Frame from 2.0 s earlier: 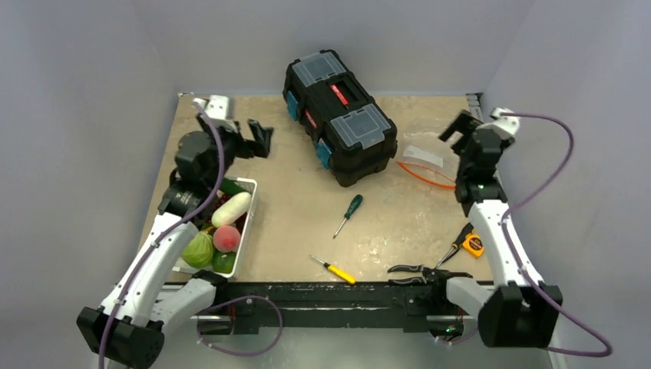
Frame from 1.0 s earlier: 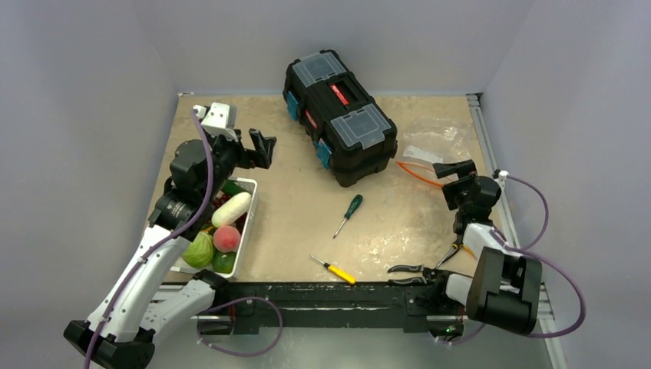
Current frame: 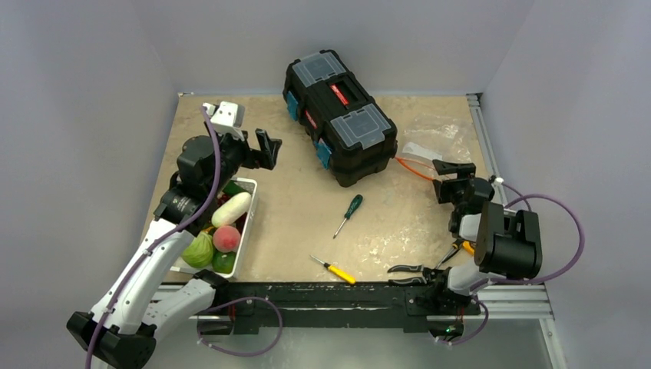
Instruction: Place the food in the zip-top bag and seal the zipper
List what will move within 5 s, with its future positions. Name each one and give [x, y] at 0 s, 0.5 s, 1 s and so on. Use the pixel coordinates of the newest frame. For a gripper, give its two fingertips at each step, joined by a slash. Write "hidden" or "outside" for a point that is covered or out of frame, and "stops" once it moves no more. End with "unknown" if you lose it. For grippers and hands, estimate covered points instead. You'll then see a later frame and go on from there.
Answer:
clear zip-top bag with orange zipper: [433, 150] [433, 150] [435, 149] [477, 127] [399, 80] [288, 146] [291, 174] [293, 167] [296, 164] [299, 163] [289, 160]
robot's left gripper: [246, 132]/[279, 140] [248, 133]/[281, 141] [250, 134]/[283, 142] [251, 134]/[283, 141] [232, 135]/[267, 136] [208, 133]/[245, 132] [259, 135]/[289, 147] [282, 146]/[305, 162] [282, 148]/[300, 160] [290, 154]/[291, 155] [282, 151]/[283, 151]
robot's right gripper: [435, 160]/[434, 179] [439, 159]/[437, 179] [439, 168]/[439, 171] [475, 121]/[476, 122] [391, 87]/[392, 87] [293, 151]/[294, 150] [296, 160]/[297, 160] [299, 144]/[300, 145] [299, 140]/[300, 141] [297, 143]/[300, 146] [304, 133]/[327, 139]

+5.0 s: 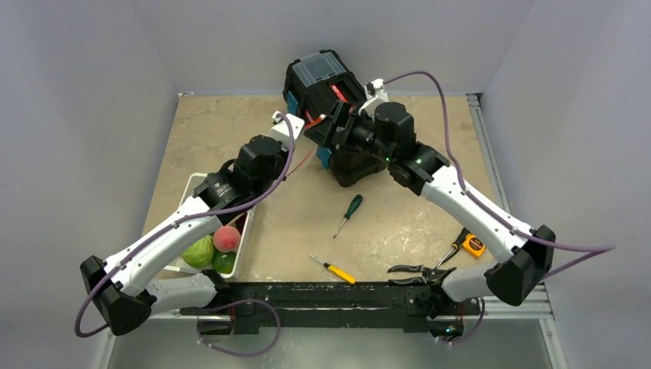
clear zip-top bag with orange zipper: [288, 160] [284, 161] [281, 163] [283, 165] [288, 164] [304, 160] [317, 166] [309, 176] [302, 178] stops
robot's left gripper: [281, 150]/[282, 151] [277, 149]/[278, 149] [277, 149]/[278, 149] [277, 149]/[278, 149] [275, 146]/[276, 147] [261, 140]/[292, 151] [237, 135]/[269, 141] [220, 132]/[254, 133] [206, 128]/[243, 123] [200, 172]/[231, 158] [199, 194]/[219, 170]
robot's right gripper: [305, 132]/[328, 137] [305, 140]/[328, 147] [294, 147]/[317, 151] [300, 147]/[309, 148] [315, 145]/[317, 145] [314, 142]/[316, 142] [311, 145]/[312, 145] [306, 158]/[308, 157] [296, 165]/[298, 164] [298, 164]/[299, 163] [303, 168]/[305, 168]

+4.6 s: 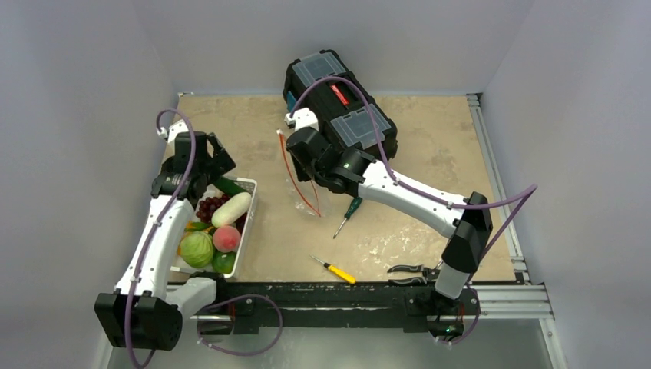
green cucumber: [224, 186] [223, 186] [222, 186] [235, 162] [253, 144] [273, 151] [289, 170] [293, 181] [295, 188] [296, 194] [300, 191]
robot's left gripper: [197, 180]/[226, 162] [204, 193]/[219, 172] [211, 187]/[216, 179] [202, 163]/[208, 156] [241, 135]/[245, 135] [259, 140]/[264, 142] [279, 155]/[284, 156] [286, 163]/[292, 164] [287, 168]/[293, 169] [280, 168]/[295, 172] [257, 159]/[279, 165]

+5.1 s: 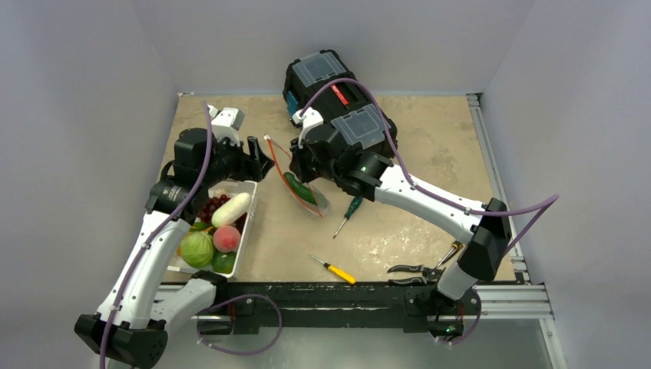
green cucumber: [300, 191] [302, 191] [303, 197] [296, 203] stops
white radish with green leaves: [230, 210] [230, 210] [230, 210] [230, 212] [230, 212] [230, 213] [227, 212] [224, 211] [212, 191] [233, 174] [258, 177]
robot's left gripper: [251, 157]/[272, 162] [201, 161]/[234, 152] [214, 188]/[245, 188] [220, 201]/[248, 204] [222, 204]/[247, 206] [221, 205]/[247, 208] [223, 206]/[244, 208] [219, 201]/[236, 202] [202, 185]/[220, 185] [205, 173]/[219, 175] [251, 176]/[257, 190]
robot's right gripper: [291, 167]/[292, 166] [291, 168]/[293, 167] [292, 169]/[293, 168] [292, 171]/[293, 171] [293, 174]/[294, 173] [293, 174]/[294, 173] [293, 174]/[294, 174] [292, 174]/[293, 174] [291, 175]/[293, 175] [290, 175]/[291, 175] [284, 179]/[285, 179]

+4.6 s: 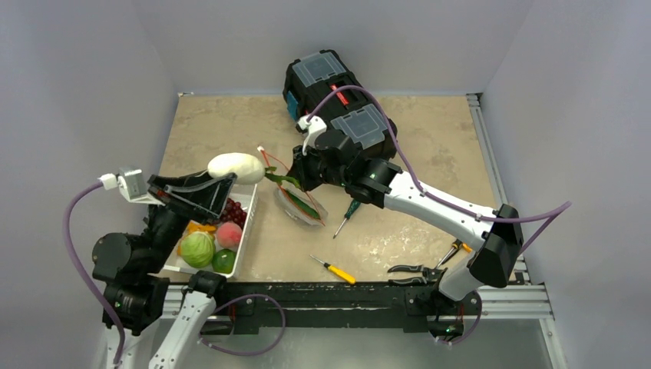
clear zip-top bag with orange zipper: [298, 193] [297, 192] [296, 192] [294, 194] [293, 197] [292, 193] [293, 192] [291, 191] [289, 190] [284, 198] [289, 189]
green cucumber: [301, 205] [300, 205] [298, 206] [300, 208] [300, 207] [298, 204] [295, 200] [292, 199] [289, 196] [274, 209] [278, 197]
white radish with green leaves: [243, 170] [264, 179] [285, 189] [283, 192] [288, 200] [293, 207] [303, 209] [301, 209] [301, 208] [294, 213] [302, 205]
robot's left gripper: [221, 167]/[232, 171] [259, 180]/[264, 195] [274, 179]/[279, 186] [259, 183]/[267, 179] [270, 193]/[276, 185] [273, 199]/[279, 192] [265, 198]/[277, 189] [268, 198]/[280, 192] [281, 201]/[283, 200] [281, 207]/[282, 207] [277, 186]/[277, 186]
robot's right gripper: [287, 177]/[288, 177] [289, 175]/[290, 174] [288, 175]/[288, 174] [284, 180]/[285, 180] [284, 176]/[285, 176] [282, 173]/[283, 173] [282, 174]/[283, 173] [284, 174]/[286, 173] [283, 174]/[284, 173] [285, 173]/[286, 172] [297, 153]/[299, 152]

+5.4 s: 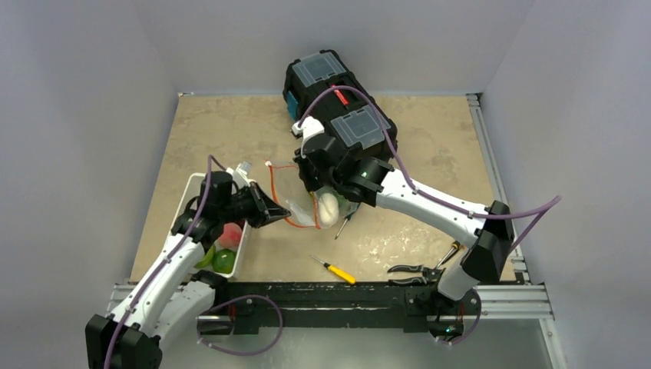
clear zip-top bag with orange zipper: [305, 199] [287, 199] [291, 193] [305, 187] [304, 191] stops
green cucumber: [330, 200] [284, 201] [287, 205] [306, 191] [300, 196] stops
white radish with green leaves: [328, 209] [302, 211] [299, 215] [317, 206] [316, 209] stops
pink peach: [229, 234] [229, 234] [229, 234] [229, 234] [229, 234] [229, 234] [229, 234] [229, 234] [228, 235] [233, 227] [249, 206]
robot's left gripper: [289, 212]/[289, 212] [285, 213]/[286, 212] [281, 202]/[281, 202] [257, 206]/[279, 200] [208, 220]/[241, 208] [213, 252]/[238, 228] [215, 247]/[236, 223] [218, 249]/[237, 225] [221, 247]/[233, 231] [219, 244]/[230, 231] [221, 221]/[234, 212]
robot's right gripper: [301, 173]/[302, 172] [299, 165]/[300, 165] [305, 159]/[307, 158] [307, 165]/[308, 164] [304, 167]/[305, 166] [303, 167]/[305, 166] [304, 170]/[306, 169] stops

